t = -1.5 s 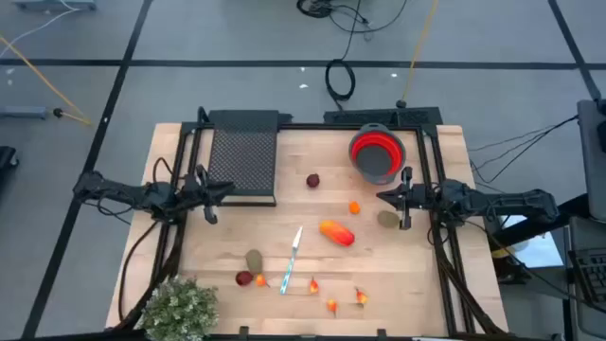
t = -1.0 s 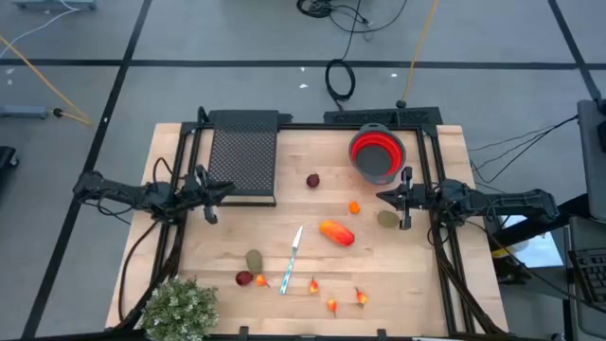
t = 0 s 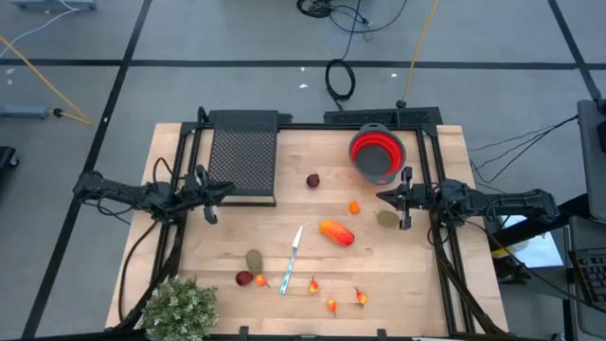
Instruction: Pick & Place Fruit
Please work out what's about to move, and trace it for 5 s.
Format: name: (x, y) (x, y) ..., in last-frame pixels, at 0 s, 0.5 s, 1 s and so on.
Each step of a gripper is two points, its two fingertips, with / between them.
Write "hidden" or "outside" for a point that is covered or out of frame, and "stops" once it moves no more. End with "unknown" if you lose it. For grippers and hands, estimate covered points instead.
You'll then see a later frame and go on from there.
robot's right gripper: (374, 199)/(374, 198) (374, 199)/(374, 198) (374, 198)/(374, 197) (388, 167)/(388, 167) (399, 141)/(399, 141) (397, 138)/(397, 138) (406, 148)/(406, 148) (405, 142)/(405, 142) (400, 139)/(407, 135) (400, 143)/(414, 136) (400, 143)/(415, 136)

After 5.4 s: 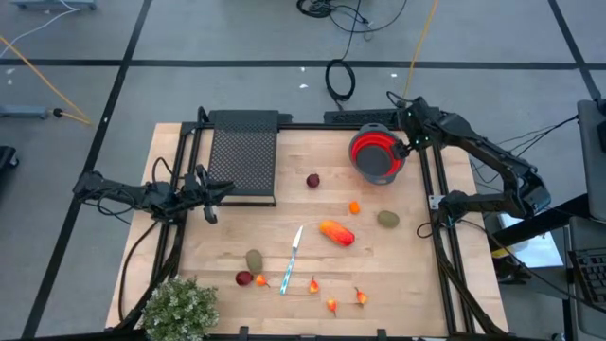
red and gray colander: (377, 154) (377, 154) (377, 154) (376, 155) (374, 156) (374, 155) (371, 135) (369, 128) (359, 124) (339, 127) (317, 138)
robot's right gripper: (399, 151)/(414, 144) (394, 155)/(409, 149) (394, 157)/(407, 154) (396, 158)/(402, 156) (396, 153)/(397, 153) (396, 148)/(396, 148) (390, 127)/(390, 127) (388, 121)/(388, 121) (378, 115)/(378, 115) (357, 116)/(357, 116) (330, 124)/(330, 124)

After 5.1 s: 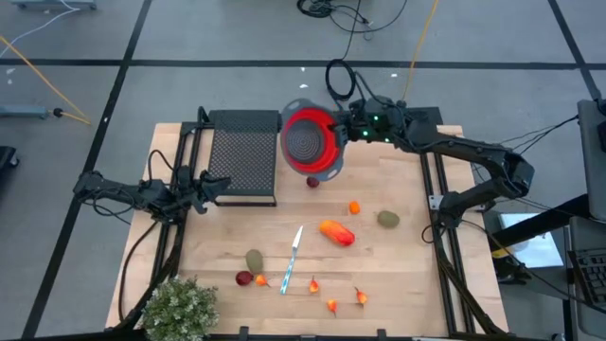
red and gray colander: (312, 140) (311, 142) (308, 131) (308, 116) (308, 108) (301, 115) (301, 112) (302, 112) (301, 115) (298, 117) (296, 117)
robot's left gripper: (231, 179)/(230, 181) (229, 178)/(229, 179) (221, 165)/(221, 167) (224, 153)/(227, 159) (239, 142)/(249, 151) (255, 131)/(266, 139) (257, 126)/(269, 132) (260, 128)/(271, 135) (257, 126)/(269, 133) (264, 120)/(274, 127) (272, 120)/(272, 121)
robot's right gripper: (328, 127)/(328, 127) (326, 130)/(326, 130) (323, 117)/(323, 117) (328, 104)/(328, 104) (332, 96)/(332, 96) (326, 101)/(326, 101) (326, 102)/(326, 102) (328, 100)/(328, 100) (329, 100)/(329, 100) (325, 102)/(325, 102) (321, 105)/(321, 105)

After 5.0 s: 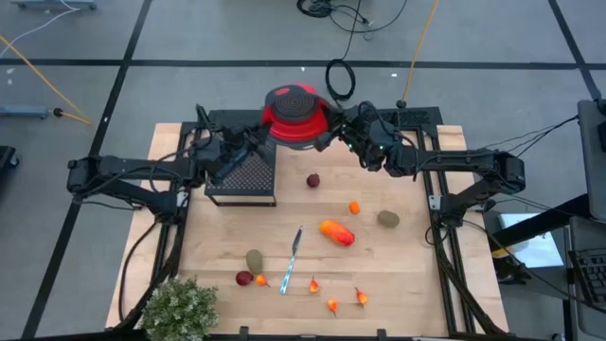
red and gray colander: (296, 117) (289, 116) (283, 115) (277, 115) (269, 116) (260, 117) (249, 120) stops
robot's left gripper: (272, 120)/(272, 121) (268, 118)/(268, 119) (262, 115)/(262, 115) (254, 116)/(254, 116) (246, 118)/(246, 118) (235, 126)/(235, 126) (225, 132)/(225, 132) (227, 132)/(228, 132) (230, 133)/(231, 133) (225, 133)/(225, 133) (226, 133)/(226, 133)
robot's right gripper: (321, 105)/(321, 105) (315, 118)/(320, 113) (313, 122)/(325, 111) (326, 124)/(339, 112) (333, 134)/(339, 126) (346, 132)/(346, 131) (359, 136)/(359, 136) (367, 142)/(367, 142) (370, 142)/(370, 142) (372, 137)/(372, 137) (372, 137)/(372, 137)

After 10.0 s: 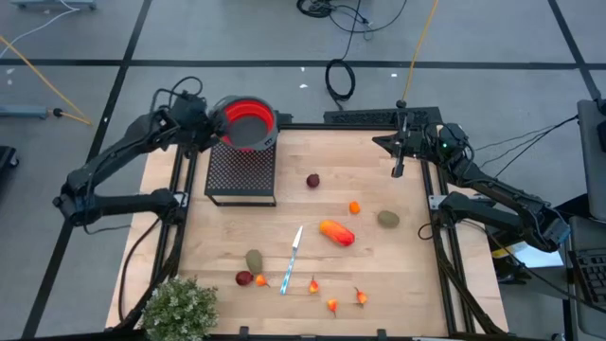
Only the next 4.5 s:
robot's left gripper: (220, 139)/(229, 132) (217, 147)/(226, 141) (229, 156)/(229, 156) (258, 176)/(258, 176) (262, 183)/(262, 183) (254, 203)/(254, 203) (239, 206)/(239, 206) (230, 206)/(230, 206) stops
robot's right gripper: (372, 138)/(372, 138) (372, 138)/(372, 138) (372, 138)/(372, 138) (372, 138)/(372, 138) (372, 137)/(372, 137) (370, 141)/(370, 141) (363, 150)/(363, 150) (356, 169)/(356, 169) (338, 184)/(338, 184) (323, 208)/(323, 208)

